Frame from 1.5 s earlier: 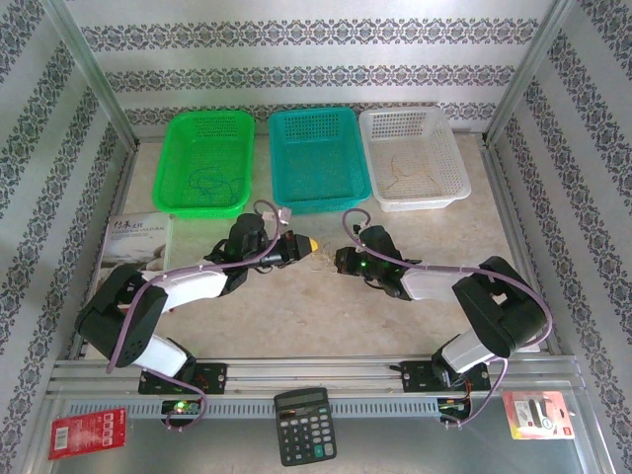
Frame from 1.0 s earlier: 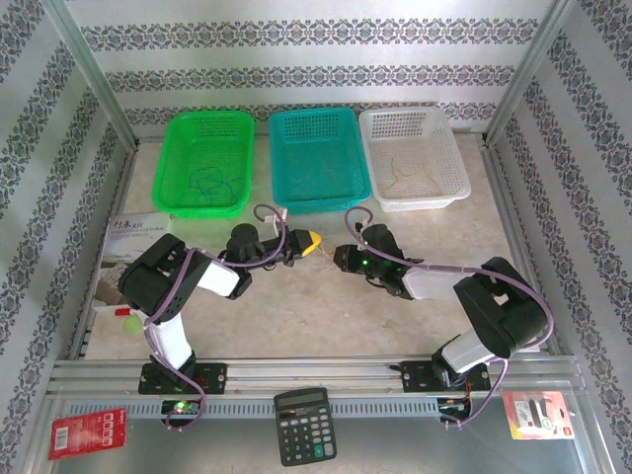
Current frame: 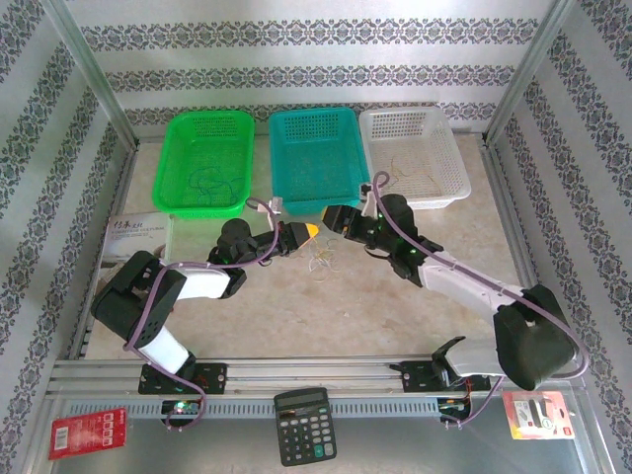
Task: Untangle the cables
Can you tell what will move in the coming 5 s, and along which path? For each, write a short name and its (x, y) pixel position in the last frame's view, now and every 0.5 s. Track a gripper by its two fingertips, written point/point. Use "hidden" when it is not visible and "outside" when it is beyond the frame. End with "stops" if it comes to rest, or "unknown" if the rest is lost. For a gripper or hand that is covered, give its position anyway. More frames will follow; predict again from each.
yellow cable: (320, 248) (318, 245) (316, 242) (315, 239) (310, 238) (306, 234) (312, 219) (320, 211) (347, 194) (378, 174) (403, 158)
yellow cable: (323, 259) (321, 258) (320, 257) (319, 256) (315, 256) (310, 255) (307, 254) (307, 256) (313, 259) (321, 263) (328, 266)
tangled white cable: (320, 262) (319, 260) (317, 259) (316, 258) (311, 259) (307, 258) (306, 256) (305, 259) (309, 263) (314, 267) (319, 271)
robot's left gripper: (317, 229)/(317, 229) (316, 229)/(316, 229) (313, 228)/(315, 227) (298, 231)/(309, 231) (293, 242)/(309, 247) (301, 246)/(315, 250) (306, 244)/(307, 244) (295, 253)/(307, 256) (290, 247)/(307, 252) (278, 242)/(305, 249) (264, 242)/(293, 246)
robot's right gripper: (323, 213)/(334, 217) (313, 210)/(319, 214) (314, 209)/(314, 209) (312, 199)/(312, 199) (305, 202)/(305, 202) (299, 202)/(300, 202) (315, 167)/(315, 168) (325, 160)/(325, 160) (325, 162)/(325, 163) (368, 131)/(368, 131) (421, 109)/(421, 110)

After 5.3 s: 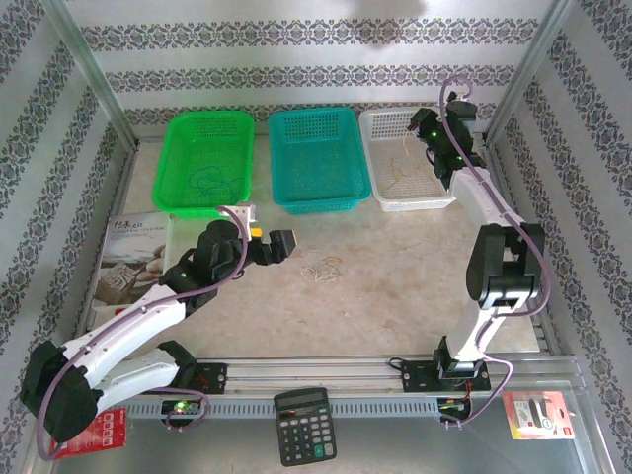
yellow cable: (405, 160) (399, 179) hidden hidden (399, 179) stops
yellow cable: (328, 266) (328, 266) (328, 266) (328, 266) (328, 266) (328, 266) (328, 266) (327, 265) (324, 260) (319, 258) (315, 255)
robot's left gripper: (262, 231)/(292, 233) (264, 227)/(294, 228) (270, 236)/(298, 235) (273, 245)/(301, 242) (276, 246)/(303, 242) (276, 245)/(303, 242) (276, 245)/(303, 242) (276, 245)/(303, 242) (276, 246)/(303, 243) (295, 249)/(310, 240) (303, 246)/(313, 239)
robot's right gripper: (419, 115)/(419, 115) (406, 117)/(417, 126) (354, 165)/(367, 170) (336, 257)/(349, 257) (336, 257)/(346, 257) (328, 263)/(339, 261) (324, 265)/(335, 261) (331, 261)/(333, 261) (328, 249)/(328, 249) (322, 251)/(322, 251) (317, 249)/(318, 249)

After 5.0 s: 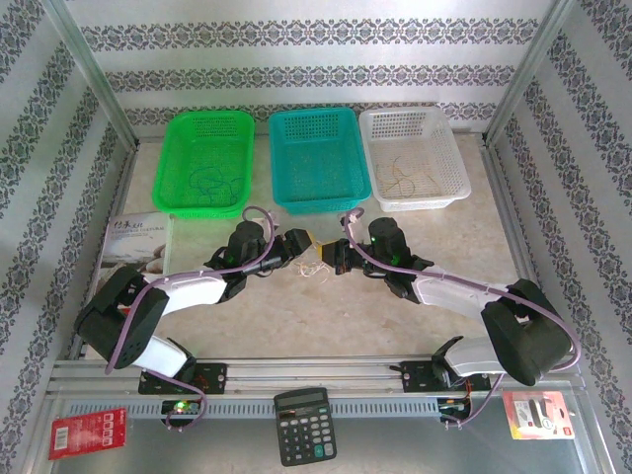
yellow cable: (315, 255) (315, 255) (314, 255) (312, 255) (311, 251) (311, 244) (307, 246) (302, 248) (307, 252) stops
tangled white cable: (312, 270) (311, 271) (310, 273) (309, 274) (307, 276) (298, 270) stops
robot's left gripper: (304, 246)/(313, 239) (304, 242)/(310, 236) (305, 239)/(308, 237) (305, 235)/(305, 235) (302, 212)/(302, 212) (300, 196)/(300, 196) (300, 183)/(300, 183) (300, 196)/(301, 196) (311, 209)/(311, 208) (314, 213)/(314, 213) (315, 214)/(315, 214)
robot's right gripper: (317, 249)/(318, 249) (316, 251)/(317, 251) (316, 252)/(316, 252) (315, 254)/(315, 253) (317, 259)/(319, 259) (317, 266)/(322, 264) (316, 266)/(322, 264) (338, 241)/(346, 240) (332, 227)/(343, 220) (318, 230)/(328, 222) (314, 228)/(320, 223)

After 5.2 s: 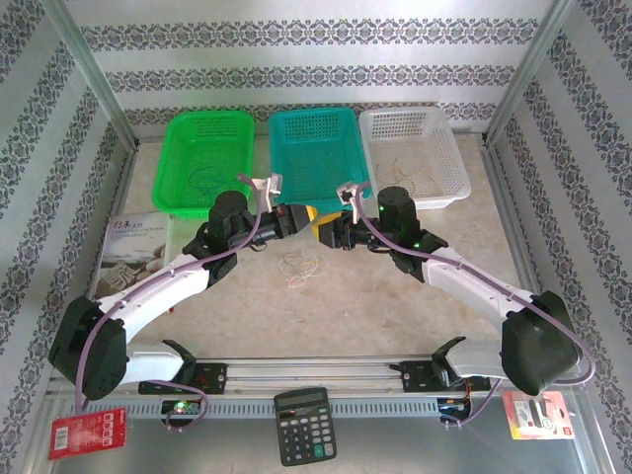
yellow cable: (310, 254) (311, 253) (316, 250) (326, 245) (329, 244) (329, 244) (330, 244) (332, 240) (335, 233) (342, 227) (351, 209)
robot's left gripper: (316, 212)/(316, 212) (316, 212)/(316, 212) (312, 212)/(319, 210) (294, 218)/(309, 218) (300, 240)/(311, 241) (318, 258)/(327, 260) (325, 268)/(332, 270) (324, 273)/(330, 275) (325, 276)/(325, 276) (317, 263)/(317, 263) (311, 253)/(317, 256)
robot's right gripper: (312, 229)/(318, 224) (313, 228)/(315, 227) (314, 226)/(314, 225) (324, 215)/(324, 215) (324, 215)/(324, 214) (324, 214)/(324, 214) (324, 214)/(324, 214) (326, 211)/(326, 211) (337, 201)/(337, 201) (367, 201)/(367, 201) (370, 187)/(370, 187)

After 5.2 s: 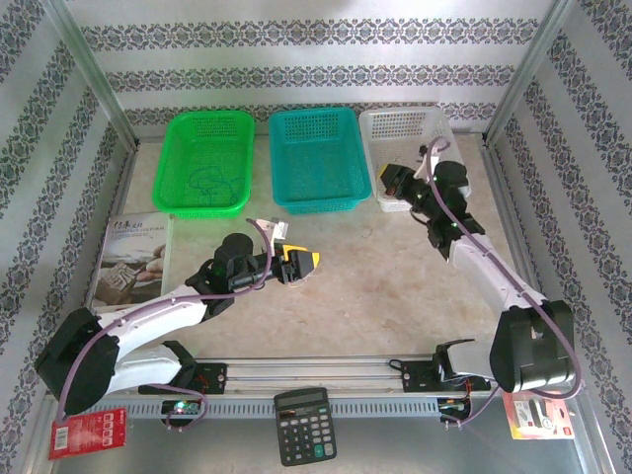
yellow cable: (355, 201) (385, 175) (403, 162) (403, 165) hidden hidden (403, 166) stops
tangled white cable: (299, 273) (299, 273) (299, 273) (299, 273) (300, 272) (301, 271) (300, 271) (300, 271) (311, 254) (327, 249) (318, 251)
robot's left gripper: (307, 251)/(319, 256) (299, 250)/(319, 258) (295, 249)/(317, 257) (295, 251)/(318, 258) (293, 248)/(316, 254) (269, 241)/(297, 242) (244, 228)/(273, 222) (240, 231)/(268, 223) (253, 235)/(279, 228) (275, 234)/(296, 228) (297, 249)/(316, 244)
robot's right gripper: (383, 168)/(383, 168) (415, 129)/(416, 130) (451, 124)/(451, 125) (431, 111)/(441, 123) (410, 120)/(423, 131) (341, 196)/(356, 197) (308, 256)/(324, 252) (305, 254)/(308, 253) (311, 233)/(312, 233) (328, 227)/(328, 227) (322, 227)/(322, 227)

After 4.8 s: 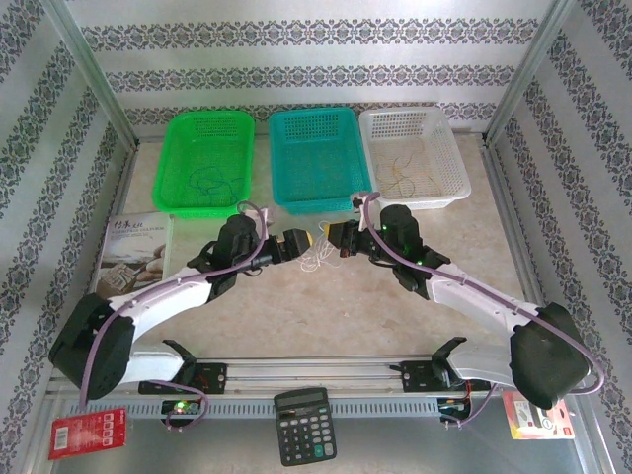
tangled white cable: (318, 250) (318, 253) (316, 247) (321, 234) (331, 229) (333, 233) (327, 234) (324, 237) (320, 240) (317, 243) (305, 243)
robot's left gripper: (291, 245)/(311, 239) (303, 252)/(322, 247) (318, 253)/(323, 252) (317, 261)/(317, 261) (308, 252)/(319, 250) (293, 246)/(307, 243) (298, 247)/(312, 246) (301, 244)/(314, 243) (307, 239)/(312, 239) (303, 233)/(303, 233) (299, 219)/(299, 219)
robot's right gripper: (325, 228)/(325, 228) (317, 231)/(317, 231) (311, 226)/(311, 226) (329, 202)/(330, 202) (338, 208)/(338, 208) (338, 211)/(338, 211) (335, 215)/(335, 215) (327, 221)/(327, 221) (322, 224)/(322, 224) (339, 221)/(339, 221) (345, 243)/(345, 243)

